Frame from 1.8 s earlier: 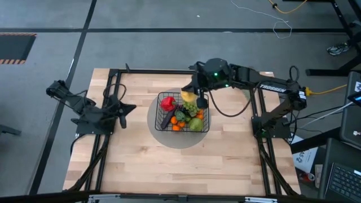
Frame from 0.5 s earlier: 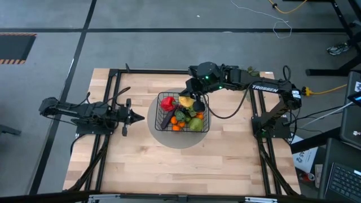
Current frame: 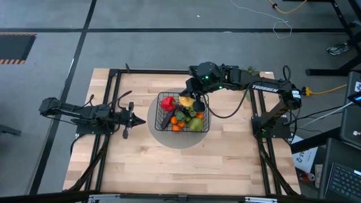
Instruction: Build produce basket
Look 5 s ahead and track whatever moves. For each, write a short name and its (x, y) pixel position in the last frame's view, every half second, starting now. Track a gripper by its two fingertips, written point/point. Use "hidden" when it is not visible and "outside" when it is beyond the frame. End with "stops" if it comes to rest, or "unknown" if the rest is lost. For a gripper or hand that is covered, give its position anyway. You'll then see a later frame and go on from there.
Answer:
yellow pear: (187, 100) (188, 101) (184, 110) (177, 117) (169, 122) stops
robot's right gripper: (180, 96)/(180, 96) (181, 97)/(181, 97) (179, 105)/(179, 105) (176, 111)/(175, 111) (172, 106)/(171, 99) (194, 117)/(194, 111) (200, 131)/(198, 125) (203, 135)/(200, 128) (216, 135)/(214, 129) (238, 148)/(237, 142) (224, 137)/(224, 131)

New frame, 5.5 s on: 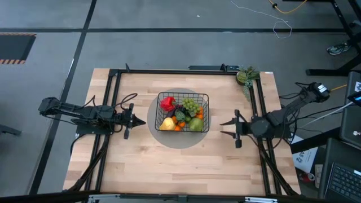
robot's right gripper: (220, 132)/(220, 125) (222, 123)/(222, 116) (223, 118)/(224, 112) (226, 108)/(228, 103) (229, 102)/(231, 97) (228, 103)/(231, 98) (226, 111)/(227, 105) (225, 117)/(225, 110) stops

